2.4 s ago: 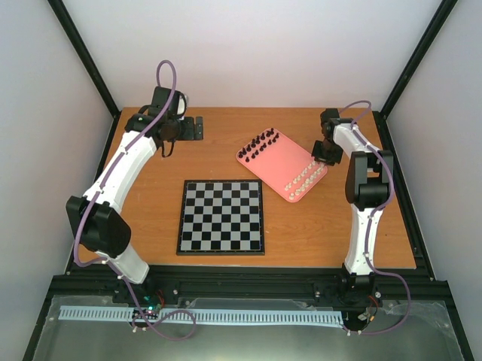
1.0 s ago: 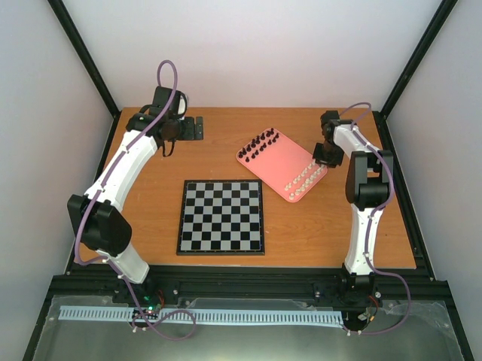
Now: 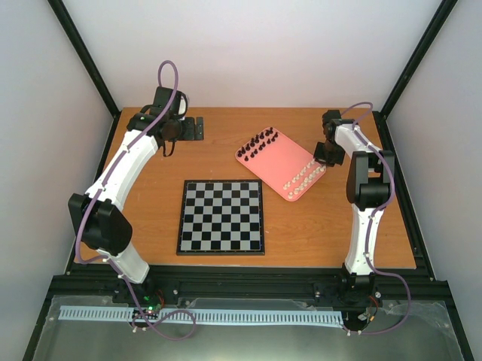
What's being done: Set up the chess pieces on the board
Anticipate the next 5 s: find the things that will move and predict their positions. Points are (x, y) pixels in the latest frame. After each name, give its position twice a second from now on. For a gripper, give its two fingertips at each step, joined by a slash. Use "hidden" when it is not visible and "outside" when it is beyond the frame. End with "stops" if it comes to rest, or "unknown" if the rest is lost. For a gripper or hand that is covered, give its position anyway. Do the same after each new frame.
white chess piece: (322, 168) (321, 168) (320, 169) (321, 168) (321, 168) (321, 168) (321, 168) (321, 166) (322, 162) (305, 140) (267, 159)
robot's right gripper: (324, 166)/(325, 166) (322, 164)/(323, 164) (321, 161)/(328, 163) (320, 164)/(326, 167) (320, 169)/(327, 172) (321, 168)/(327, 170) (321, 168)/(325, 170) (322, 165)/(323, 166) (323, 161)/(324, 161) (308, 137)/(309, 138) (266, 158)/(268, 158)

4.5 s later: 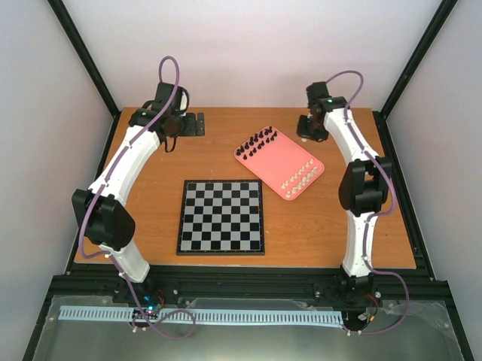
white chess piece: (304, 139) (266, 160) (258, 176) (256, 181) (254, 183) stops
robot's left gripper: (176, 126)/(203, 125) (171, 126)/(199, 126) (169, 128)/(197, 127) (167, 128)/(196, 127) (167, 131)/(196, 130) stops
robot's right gripper: (305, 137)/(306, 137) (266, 160)/(267, 160) (258, 173)/(260, 173) (256, 179)/(257, 178) (253, 183)/(254, 182) (252, 183)/(254, 182) (252, 182)/(254, 182) (252, 183)/(254, 182) (248, 187)/(256, 184) (242, 177)/(262, 170) (301, 143)/(320, 145)

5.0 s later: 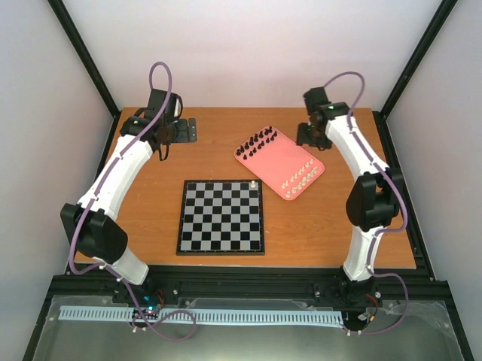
robot's right gripper: (299, 143)/(319, 144) (309, 163)/(323, 167) (310, 164)/(321, 168) (312, 167)/(321, 170) (312, 168)/(320, 171) (312, 166)/(318, 169) (314, 166)/(317, 167) (316, 167)/(317, 167) stops

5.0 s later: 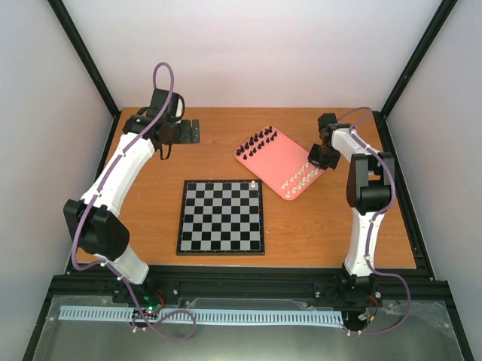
white chess piece: (316, 170) (316, 170) (316, 170) (316, 170) (314, 168) (298, 159) (282, 151) (267, 169) (259, 182) (256, 187) (254, 191)
robot's right gripper: (318, 168)/(318, 168) (316, 167)/(320, 169) (316, 167)/(320, 169) (317, 167)/(318, 168) (318, 165)/(318, 165) (323, 150)/(323, 150) (284, 145)/(284, 145) (269, 167)/(269, 167) (261, 178)/(261, 178) (256, 184)/(256, 184) (254, 186)/(254, 186)

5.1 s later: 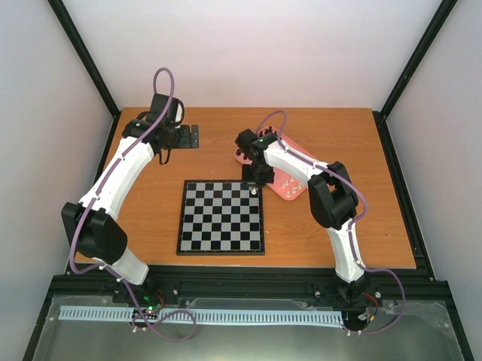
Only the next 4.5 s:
robot's right gripper: (254, 187)/(254, 187) (253, 187)/(253, 187) (252, 186)/(254, 186) (252, 188)/(254, 188) (250, 189)/(255, 189) (249, 186)/(259, 186) (262, 162)/(281, 163) (319, 163)/(330, 167) (312, 169)/(321, 172) (309, 168)/(318, 171)

